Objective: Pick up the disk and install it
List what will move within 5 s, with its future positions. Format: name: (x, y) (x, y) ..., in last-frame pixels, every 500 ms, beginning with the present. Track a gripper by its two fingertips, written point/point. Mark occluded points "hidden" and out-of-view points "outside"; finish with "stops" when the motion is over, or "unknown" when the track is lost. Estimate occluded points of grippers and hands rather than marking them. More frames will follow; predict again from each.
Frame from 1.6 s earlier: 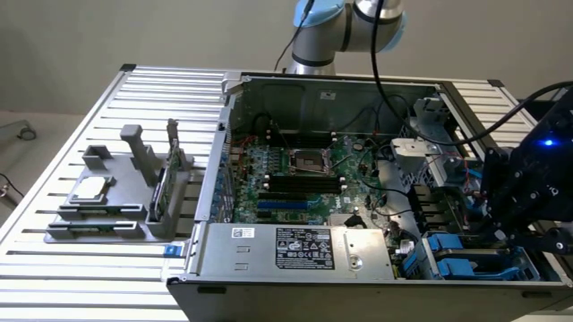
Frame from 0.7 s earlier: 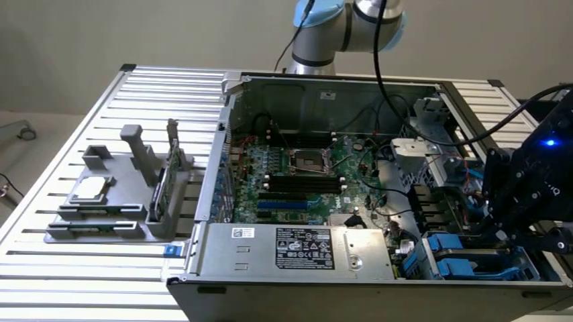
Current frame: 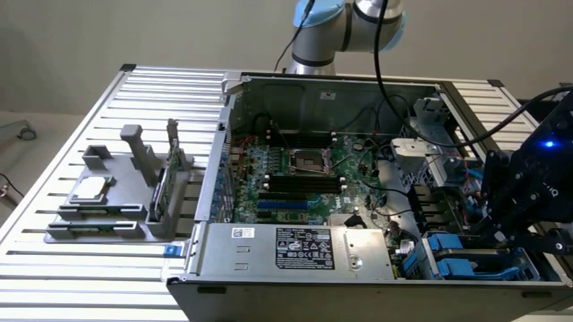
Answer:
gripper: (480, 243)/(478, 238) (480, 243)/(477, 237) (480, 242)/(477, 237) (480, 242)/(477, 237) (478, 242)/(476, 237) (478, 242)/(476, 237) (479, 242)/(476, 237) (479, 245)/(475, 235) (479, 247)/(472, 232) (481, 244)/(474, 229) (484, 242)/(476, 226)

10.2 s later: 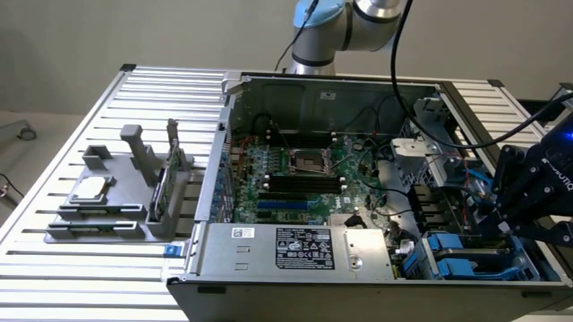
gripper: (482, 233)/(482, 233) (485, 231)/(485, 230) (490, 226)/(490, 225) (486, 226)/(486, 225) (469, 228)/(469, 227) (465, 228)/(465, 227) (465, 228)/(465, 227) (465, 228)/(465, 227) (466, 230)/(464, 225) (466, 232)/(461, 221) (469, 222)/(464, 211)

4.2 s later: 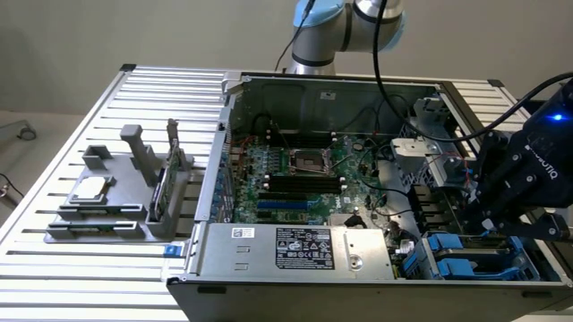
gripper: (467, 233)/(463, 222) (466, 230)/(462, 219) (471, 218)/(466, 207) (474, 219)/(468, 208) (475, 217)/(470, 207) (475, 214)/(470, 204) (475, 214)/(470, 204) (476, 215)/(471, 205) (477, 215)/(472, 205) stops

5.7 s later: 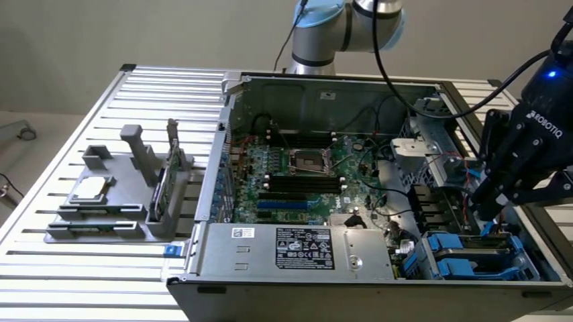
gripper: (481, 216)/(475, 206) (480, 216)/(474, 206) (480, 217)/(474, 207) (481, 219)/(475, 209) (480, 220)/(474, 210) (479, 222)/(473, 212) (477, 222)/(472, 214) (475, 221)/(473, 217) (473, 225)/(471, 221) (473, 229)/(471, 225) (472, 233)/(469, 229)

